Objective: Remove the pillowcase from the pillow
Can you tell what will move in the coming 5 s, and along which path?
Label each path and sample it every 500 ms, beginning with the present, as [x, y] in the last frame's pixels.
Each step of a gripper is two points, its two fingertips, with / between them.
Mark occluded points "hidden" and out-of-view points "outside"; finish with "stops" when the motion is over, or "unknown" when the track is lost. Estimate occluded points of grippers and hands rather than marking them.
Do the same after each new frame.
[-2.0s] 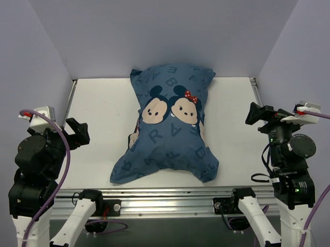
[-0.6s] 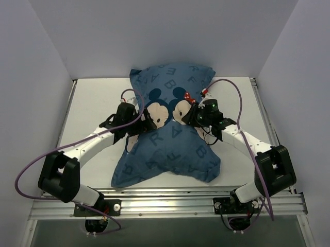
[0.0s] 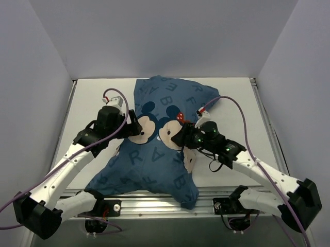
blue cartoon pillowcase: [157, 140] [158, 143] [155, 141] [190, 116] [183, 120] [177, 145] [174, 147] [174, 143] [170, 133] [186, 127] [196, 126]
robot's left gripper: [125, 130]/[141, 127] [135, 112]/[152, 112] [144, 123]/[148, 121] [169, 106]/[170, 106] [141, 139]/[153, 132] [108, 139]/[122, 132] [126, 124]/[143, 121] [132, 130]/[145, 126] [113, 127]/[128, 121] [128, 131]/[140, 126] [139, 130]/[152, 125]
robot's right gripper: [172, 138]/[182, 138] [190, 122]/[202, 130] [179, 119]/[180, 120] [182, 73]/[184, 72] [156, 114]/[158, 113] [144, 159]/[155, 149] [181, 136]/[200, 135] [195, 114]/[210, 118] [166, 97]/[184, 95] [180, 116]/[196, 117] [181, 116]/[199, 115]

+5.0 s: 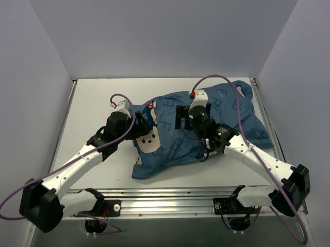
blue cartoon pillowcase: [196, 127] [196, 126] [196, 126] [197, 124] [198, 124] [197, 124] [197, 124] [193, 117] [187, 116] stops
white pillow: hidden hidden hidden [194, 124] [195, 124] [194, 124] [194, 124] [187, 118] [183, 116] stops
robot's left gripper: [139, 130]/[152, 126] [138, 146]/[150, 142] [143, 144]/[149, 142] [145, 141]/[145, 141] [138, 136]/[147, 132] [147, 122]/[163, 119] [146, 127]/[146, 127] [136, 142]/[136, 142] [143, 143]/[143, 143] stops
robot's right gripper: [177, 118]/[196, 116] [159, 135]/[177, 131] [156, 137]/[173, 133] [184, 130]/[189, 130] [187, 132]/[188, 132] [178, 131]/[180, 131] [180, 130]/[181, 130] [187, 124]/[188, 124] [170, 123]/[181, 121] [148, 132]/[162, 128] [153, 136]/[171, 134]

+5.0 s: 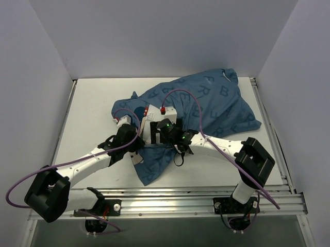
blue cartoon pillowcase: [187, 115] [184, 114] [179, 109] [177, 105] [179, 107] [179, 112] [179, 112] [179, 112] [179, 111] [178, 110] [177, 105]
white pillow: [183, 116] [181, 114] [176, 110] [175, 106] [176, 109] [177, 114] [177, 114] [177, 114] [177, 113] [176, 111] [175, 107]
robot's left gripper: [144, 143]/[144, 143] [144, 144]/[144, 144] [149, 144]/[149, 144] [153, 143]/[153, 143] [154, 153]/[154, 153] [152, 154]/[152, 154] [151, 154]/[151, 154] [151, 154]/[151, 154] [150, 154]/[150, 154] [152, 151]/[152, 151] [152, 146]/[152, 146]
robot's right gripper: [153, 136]/[171, 134] [156, 134]/[158, 134] [158, 125]/[160, 125] [157, 112]/[158, 112] [165, 66]/[166, 66] [155, 112]/[161, 113] [153, 141]/[169, 140] [153, 143]/[171, 143] [152, 144]/[161, 144] [154, 136]/[155, 136] [154, 127]/[156, 127]

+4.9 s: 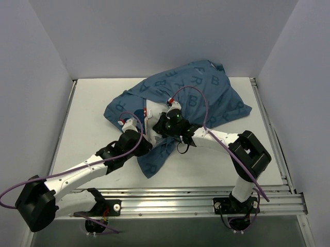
blue cartoon pillowcase: [177, 105] [180, 104] [187, 103] [185, 110] [188, 113] [194, 112] [199, 110] [201, 110] stops
white pillow: [175, 107] [177, 106] [182, 104] [180, 113] [182, 115] [186, 115] [192, 113] [193, 113] [194, 113] [190, 114] [191, 118]
robot's left gripper: [153, 146]/[153, 146] [155, 147]/[155, 147] [158, 145]/[158, 145] [143, 148]/[143, 148] [125, 141]/[140, 136] [128, 120]/[142, 117] [135, 118]/[148, 117] [143, 108]/[156, 109] [148, 108]/[149, 108] [132, 115]/[132, 115] [129, 130]/[138, 125]
robot's right gripper: [154, 127]/[156, 128] [159, 119]/[161, 120] [164, 106]/[166, 107] [182, 108]/[183, 108] [173, 138]/[180, 137] [146, 121]/[163, 113] [166, 121]/[168, 121] [165, 122]/[167, 122] [168, 123]/[169, 123] [186, 125]/[187, 125] [190, 128]/[192, 128]

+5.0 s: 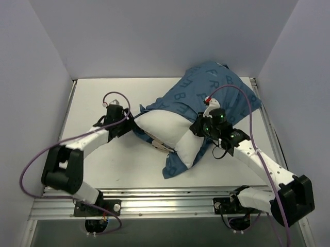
blue cartoon pillowcase: [202, 110] [202, 109] [205, 110] [204, 109] [201, 109] [188, 110] [172, 112] [175, 108] [175, 105] [170, 104] [149, 106]
white pillow: [191, 118] [190, 118] [195, 119] [194, 118] [191, 119] [177, 124] [164, 127] [172, 124] [178, 123] [181, 125] [171, 125]
robot's left gripper: [127, 130]/[138, 124] [137, 123]/[150, 119] [161, 135]/[174, 130] [163, 133]/[174, 129] [166, 129]/[166, 129] [149, 132]/[149, 132] [139, 140]/[139, 140] [164, 144]/[179, 145] [132, 119]/[147, 116] [153, 140]/[153, 140] [158, 148]/[158, 148]
robot's right gripper: [190, 127]/[192, 127] [190, 119]/[207, 117] [188, 124]/[203, 123] [179, 125]/[190, 124] [189, 121]/[198, 121] [201, 114]/[202, 115] [189, 107]/[191, 107] [192, 105]/[208, 107] [172, 129]/[188, 127] [182, 127]/[198, 127] [163, 121]/[182, 116]

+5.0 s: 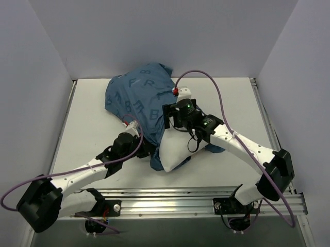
blue cartoon pillowcase: [149, 107] [147, 105] [149, 105] [154, 105] [155, 106] [156, 108] [153, 108] [149, 107] [139, 115] [131, 120] [126, 118]
white pillow: [171, 126] [172, 123] [173, 124] [173, 127] [174, 135] [176, 140] [176, 140] [169, 141] [170, 141] [171, 137] [174, 136]
robot's left gripper: [158, 147]/[158, 147] [161, 144]/[161, 144] [154, 140]/[154, 140] [139, 116]/[139, 116] [124, 121]/[134, 116] [161, 97]/[173, 105] [182, 110]/[186, 114] [171, 102]/[171, 102] [132, 88]/[132, 88] [121, 90]/[130, 88] [117, 115]/[131, 111]
robot's right gripper: [165, 120]/[184, 115] [166, 147]/[186, 139] [175, 145]/[177, 145] [188, 137]/[190, 137] [175, 155]/[186, 148] [193, 125]/[209, 125] [190, 130]/[205, 131] [183, 135]/[184, 135] [193, 130]/[194, 130] [191, 129]/[201, 127] [158, 142]/[174, 129]

